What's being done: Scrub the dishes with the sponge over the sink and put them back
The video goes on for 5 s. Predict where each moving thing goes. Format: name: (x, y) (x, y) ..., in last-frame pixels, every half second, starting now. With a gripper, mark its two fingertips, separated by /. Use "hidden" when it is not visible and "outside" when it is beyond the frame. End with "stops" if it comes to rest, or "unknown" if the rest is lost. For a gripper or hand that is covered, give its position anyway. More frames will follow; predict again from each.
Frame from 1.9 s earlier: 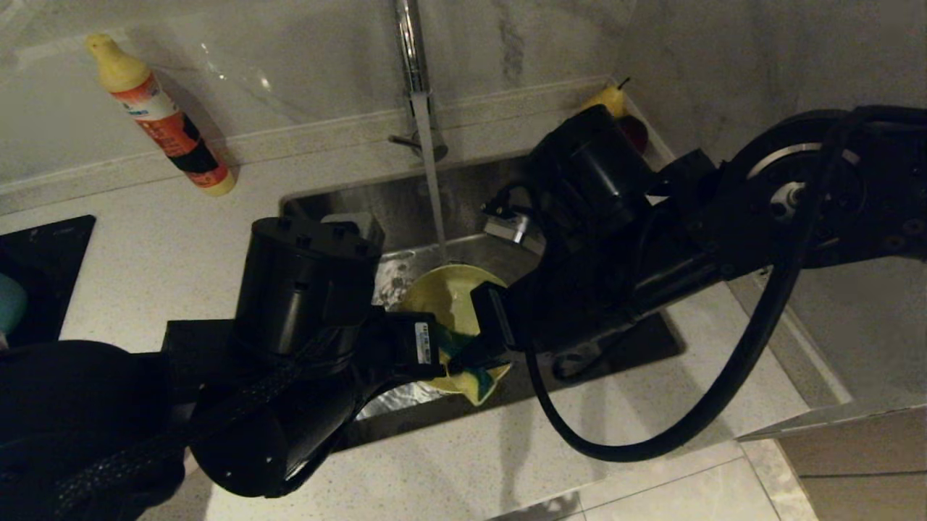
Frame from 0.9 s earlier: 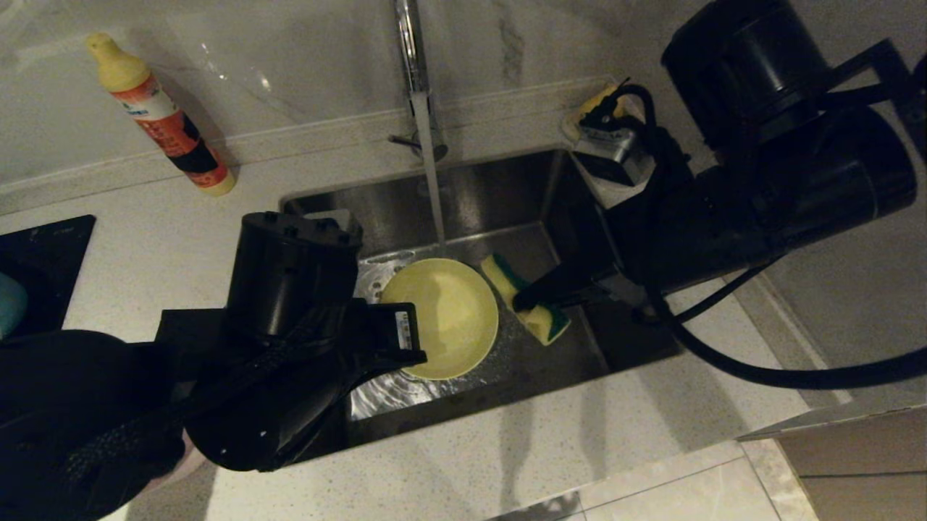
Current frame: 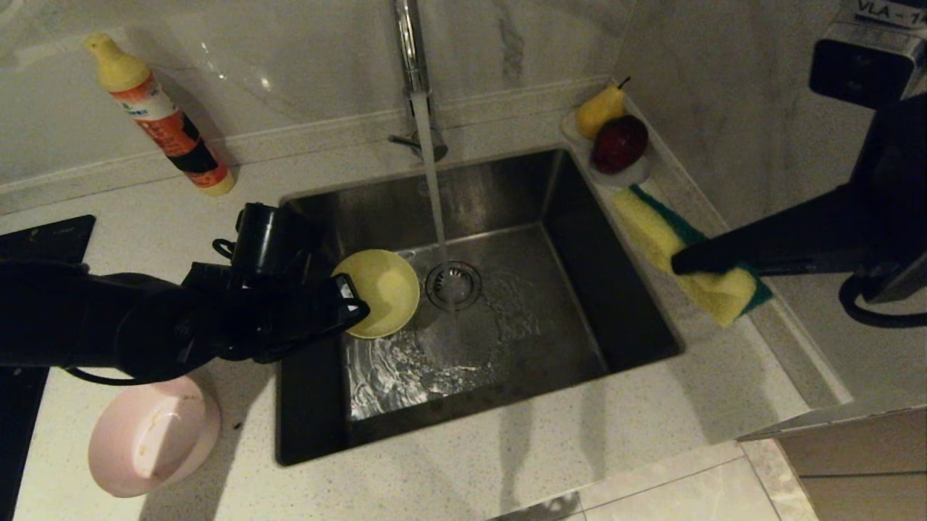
yellow bowl: (375, 294) (399, 285) (423, 276) (430, 290) (435, 301) (430, 290) (431, 272) (426, 264) (393, 233) (360, 201) (333, 174)
yellow-green sponge: (691, 255) (700, 298) (708, 342) (702, 349) (696, 356) (690, 366) (687, 373) (691, 382) (690, 376) (689, 370) (688, 366)
robot's left gripper: (339, 309)/(340, 308) (370, 292)/(371, 292) (389, 293)/(389, 292) (398, 296)/(399, 296) (402, 318)/(402, 318) (395, 310)/(396, 310) (397, 289)/(398, 289) (400, 290)/(400, 289) (343, 246)/(343, 246) (306, 199)/(307, 199) (272, 150)/(273, 150)
robot's right gripper: (675, 278)/(675, 279) (707, 347)/(708, 348) (695, 367)/(696, 368) (689, 378)/(690, 379) (684, 381)/(684, 381) (675, 388)/(676, 389) (675, 401)/(676, 401) (681, 411)/(682, 411) (679, 410)/(679, 410) (685, 401)/(686, 401) (671, 388)/(672, 388)

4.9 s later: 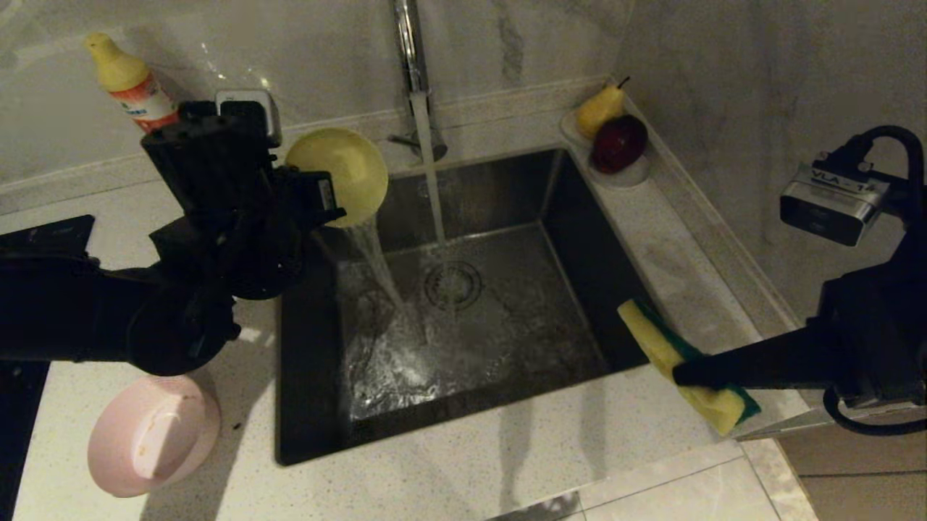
yellow bowl: (336, 178) (326, 163) (315, 147) (307, 133) (307, 134) (168, 161) (86, 217) (48, 265) (88, 268) (106, 264) (108, 263)
yellow-green sponge: (688, 366) (690, 365) (691, 364) (693, 365) (698, 384) (700, 395) (701, 400) (702, 407) (702, 415) (704, 420) (708, 421)
robot's left gripper: (288, 171)/(289, 171) (248, 119)/(250, 119) (236, 105)/(238, 105) (255, 127)/(257, 127) (280, 134)/(280, 133) (116, 197)/(117, 196) outside (12, 308)/(13, 307) (67, 304)/(68, 303) (87, 309)/(93, 302) (33, 279)/(66, 231)
robot's right gripper: (676, 391)/(677, 391) (668, 382)/(669, 382) (674, 387)/(674, 387) (680, 388)/(680, 388) (688, 407)/(689, 408) (689, 421)/(689, 422) (690, 426)/(691, 426) (693, 431)/(694, 431) (692, 438)/(693, 439) (693, 443)/(694, 443) (699, 445)/(700, 445)

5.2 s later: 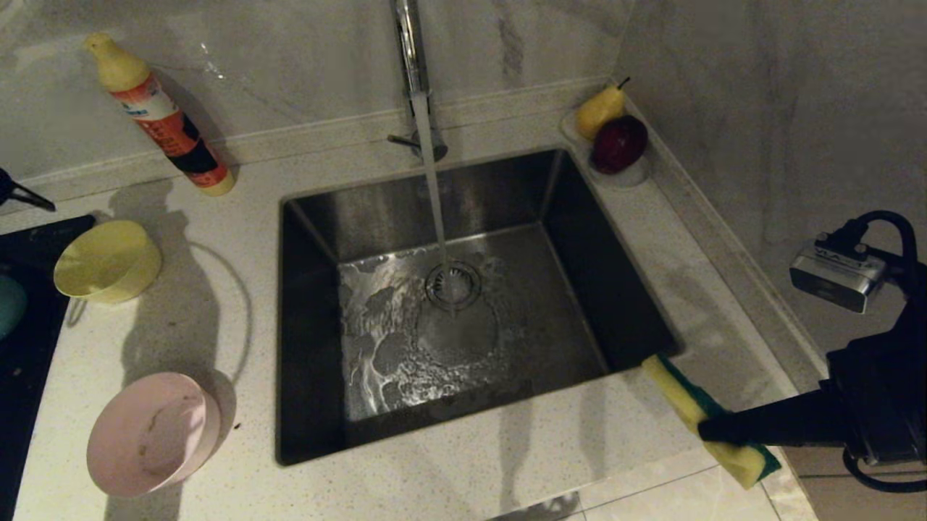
pink bowl: (155, 433) (155, 433) (155, 433) (155, 433) (155, 433) (155, 433) (150, 436) (141, 442) (133, 448) (195, 405) (283, 343)
yellow-green sponge: (710, 421) (710, 427) (710, 429) (710, 432) (714, 430) (719, 430) (722, 433) (725, 435) (728, 438) (731, 443) (735, 450)
robot's left gripper: (1, 269)/(45, 208) outside (3, 414)/(32, 401) (11, 472)/(88, 437) (30, 485)/(121, 443) (26, 486)/(127, 445) (33, 495)/(135, 452) (56, 492)/(119, 465) (89, 479)/(90, 479) (86, 398)/(87, 397) (191, 314)/(192, 313)
robot's right gripper: (701, 444)/(702, 445) (699, 451)/(700, 451) (699, 456)/(700, 456) (699, 454)/(700, 454) (705, 451)/(706, 451) (708, 453)/(709, 453) (709, 456)/(710, 456) (711, 455)/(712, 456) (716, 462)/(717, 462) (726, 469)/(727, 469) (724, 478)/(725, 478)

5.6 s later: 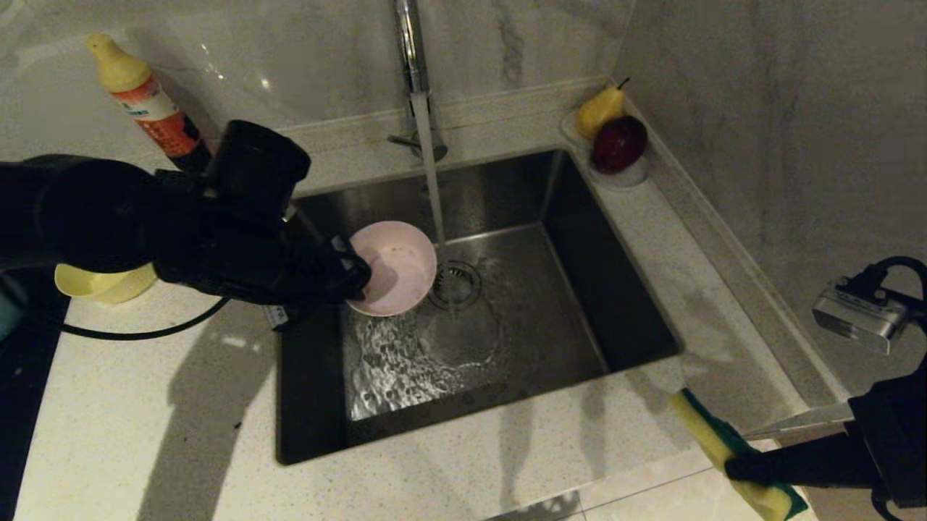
pink bowl: (388, 269) (422, 284) (433, 277) (434, 277) (418, 292) (373, 265) (332, 219) (309, 179) (317, 199) (338, 298) (359, 339)
yellow-green sponge: (739, 457) (739, 459) (733, 461) (728, 457) (726, 457) (727, 459) (725, 459) (721, 457) (726, 453) (706, 463) (634, 468)
robot's left gripper: (355, 298)/(356, 298) (395, 311)/(396, 311) (400, 303)/(401, 302) (407, 300)/(408, 299) (389, 315)/(390, 314) (330, 284)/(331, 283) (285, 218)/(286, 218) (252, 164)/(254, 164) (267, 187)/(268, 188) (296, 265)/(297, 265) (311, 394)/(313, 394)
robot's right gripper: (729, 482)/(730, 483) (728, 483)/(729, 483) (726, 488)/(727, 489) (715, 479)/(715, 479) (718, 481)/(718, 481) (716, 486)/(717, 486) (719, 482)/(719, 482) (710, 484)/(711, 484) (714, 477)/(715, 477) (708, 492)/(708, 491) outside

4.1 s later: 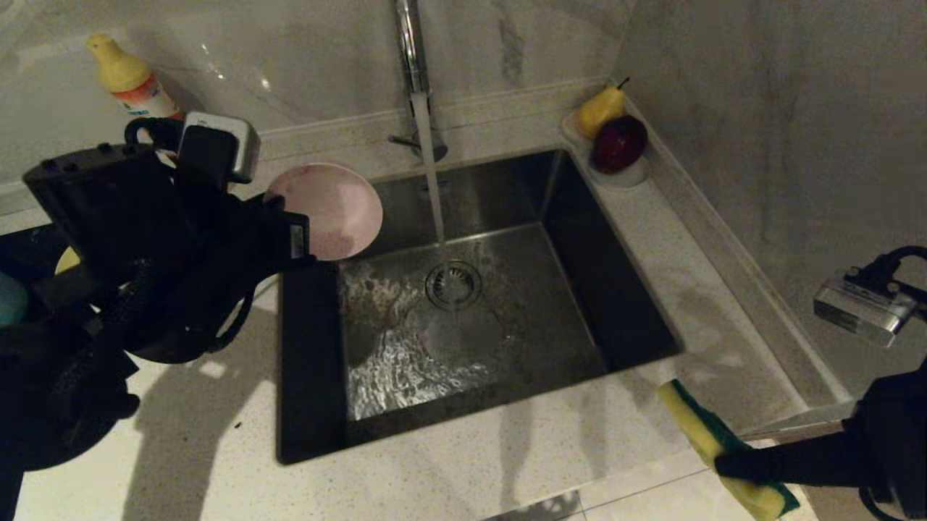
pink bowl: (323, 213) (343, 329) (365, 340) (387, 344) (408, 347) (411, 328) (409, 329) (408, 340) (407, 342) stops
yellow-green sponge: (729, 452) (697, 468) (610, 468) (518, 466) (426, 465) (441, 416) (442, 364) (431, 344) (420, 340) (424, 336) (448, 341)
robot's left gripper: (275, 200)/(276, 200) (300, 323)/(302, 323) (315, 411)/(316, 412) (344, 387)/(345, 387) (363, 349)/(364, 349) (365, 336)/(366, 336) (370, 332)/(371, 332) (366, 332)/(367, 332) (362, 338)/(363, 338) (365, 349)/(366, 349) (365, 341)/(366, 341)
robot's right gripper: (718, 479)/(719, 479) (694, 503)/(694, 503) outside outside (410, 506)/(412, 505) (427, 451)/(428, 451) (422, 374)/(423, 374) (413, 368)/(415, 368) (405, 359)/(406, 359) (404, 348)/(405, 349) (434, 357)/(435, 357)

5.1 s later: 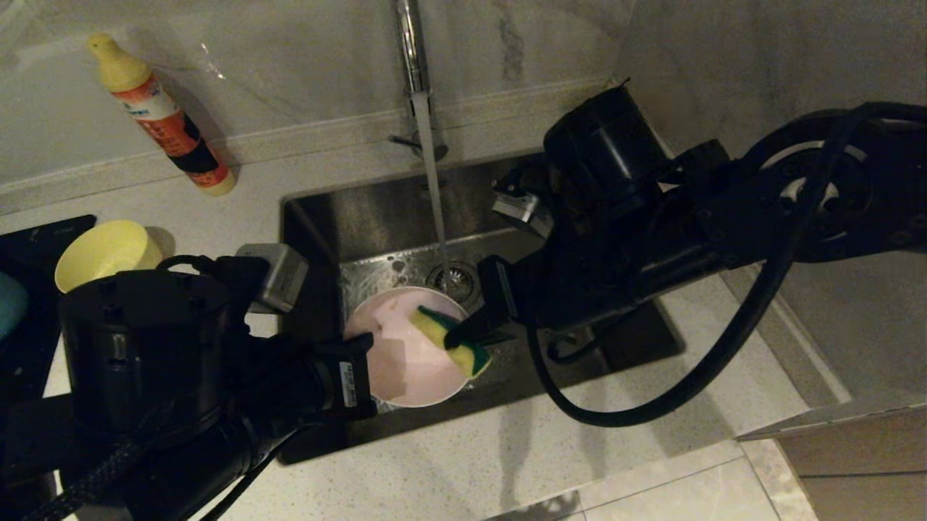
pink bowl: (408, 347) (414, 334) (412, 340) (410, 348) (407, 359) (399, 349) (397, 338) (395, 331) (390, 332) (385, 331) (381, 334)
yellow-green sponge: (452, 342) (432, 371) (420, 370) (411, 365) (426, 342) (435, 361) (426, 372) (408, 376) (390, 372) (397, 373) (407, 358)
robot's left gripper: (365, 339)/(366, 339) (374, 326)/(375, 327) (376, 329)/(377, 329) (366, 339)/(367, 339) (363, 349)/(364, 349) (354, 342)/(355, 343) (358, 323)/(359, 323) (352, 324)/(353, 324) (348, 329)/(349, 329) (340, 325)/(341, 325) (338, 329)/(340, 329)
robot's right gripper: (438, 357)/(440, 357) (413, 397)/(414, 397) (389, 405)/(391, 405) (396, 378)/(398, 378) (409, 364)/(411, 364) (417, 384)/(419, 384) (412, 423)/(414, 423) (387, 410)/(389, 410) (372, 391)/(374, 391) (376, 414)/(379, 414) (392, 383)/(394, 383)

